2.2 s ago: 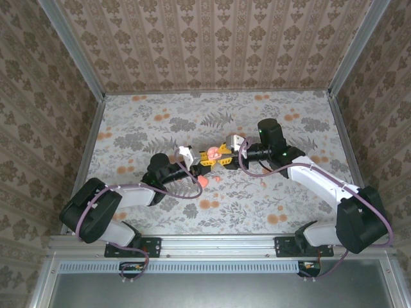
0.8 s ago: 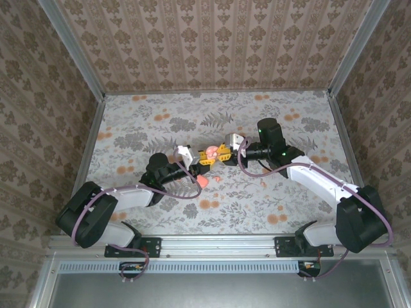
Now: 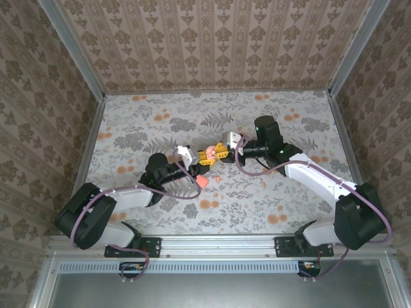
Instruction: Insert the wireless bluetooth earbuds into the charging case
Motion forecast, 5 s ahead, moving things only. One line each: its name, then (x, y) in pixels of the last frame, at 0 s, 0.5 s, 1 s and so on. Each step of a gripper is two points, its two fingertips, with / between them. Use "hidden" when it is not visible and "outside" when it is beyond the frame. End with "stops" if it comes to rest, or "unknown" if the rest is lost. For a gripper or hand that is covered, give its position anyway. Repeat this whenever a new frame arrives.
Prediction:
robot's right gripper: (214, 155)/(214, 151) (213, 157)/(213, 151) (213, 159)/(213, 152) (212, 160)/(212, 152) stops

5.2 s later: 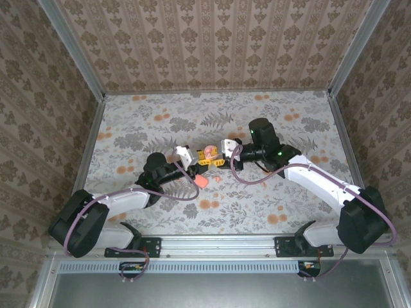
pink charging case: (211, 152) (209, 155) (206, 161) (204, 164) (203, 166) stops
pink earbud: (211, 154) (209, 157) (207, 163) (204, 166) (203, 168) stops
robot's left gripper: (211, 156)/(213, 160) (209, 159)/(211, 162) (206, 164)/(208, 167) (203, 168)/(205, 171) (202, 170)/(204, 173) stops
robot's right gripper: (212, 162)/(211, 155) (215, 164)/(216, 156) (224, 158)/(227, 153) (242, 171)/(248, 167) (254, 180)/(262, 176) (257, 182)/(265, 179) (253, 183)/(261, 181) (251, 184)/(256, 183) (249, 189)/(255, 188) (258, 180)/(266, 181) (255, 184)/(263, 186)

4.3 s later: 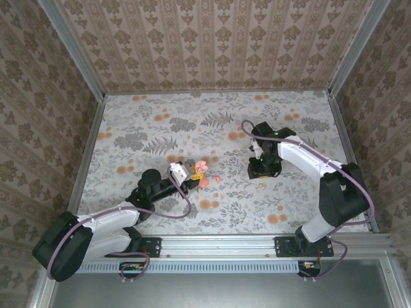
robot's right gripper: (253, 178)/(260, 177) (257, 183)/(265, 185) (254, 184)/(261, 185) (251, 180)/(258, 182) (251, 184)/(258, 184) (251, 184)/(257, 184) (251, 186)/(257, 186) (251, 186)/(257, 186) (252, 186)/(256, 186) (252, 181)/(255, 181) (243, 173)/(245, 173)

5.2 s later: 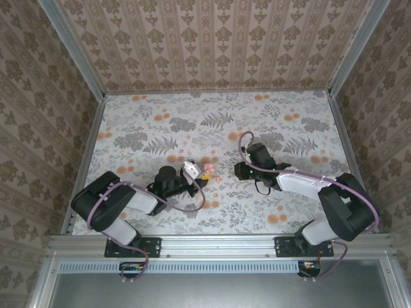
pink charging case: (209, 169) (212, 166) (213, 165) (213, 164) (214, 163) (214, 162) (213, 161) stops
pink earbud: (209, 171) (212, 168) (213, 167) (213, 166) (213, 165) (213, 164) (213, 163) stops
robot's left gripper: (208, 173)/(210, 176) (212, 170)/(213, 172) (212, 169)/(214, 172) (213, 168)/(214, 171) (213, 166)/(215, 169) (213, 166)/(215, 169) stops
robot's right gripper: (236, 169)/(239, 169) (227, 161)/(229, 160) (220, 160)/(222, 159) (217, 161)/(219, 160) (215, 162)/(217, 161) (215, 163)/(218, 162) (213, 164)/(217, 162) (212, 165)/(217, 162) stops

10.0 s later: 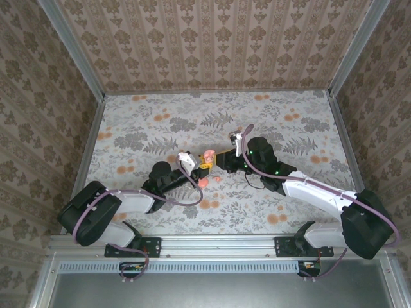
pink charging case: (209, 156) (209, 156) (209, 156) (209, 156) (209, 156) (208, 156) (208, 157) (207, 157) (207, 157) (204, 158) (200, 160)
pink earbud: (209, 158) (209, 158) (209, 158) (208, 158) (208, 158) (208, 158) (207, 159) (206, 159) (206, 160) (204, 161) (199, 162)
pink earbud: (212, 157) (212, 157) (212, 157) (212, 157) (213, 157) (213, 157) (212, 157) (211, 157) (210, 158) (208, 159) (204, 161)
robot's left gripper: (210, 160)/(212, 163) (210, 160)/(212, 163) (210, 160)/(212, 163) (209, 161)/(211, 164) (209, 161)/(211, 164) (208, 160)/(210, 163) (208, 161)/(210, 164) (208, 161)/(209, 164) (207, 161)/(209, 164) (205, 164)/(207, 167) (200, 164)/(201, 167)
robot's right gripper: (215, 156)/(218, 155) (214, 155)/(217, 154) (212, 155)/(217, 153) (217, 153)/(222, 151) (223, 152)/(230, 148) (217, 155)/(221, 153) (215, 153)/(217, 152) (211, 154)/(213, 153) (211, 152)/(213, 152) (220, 154)/(227, 149) (218, 161)/(227, 148)

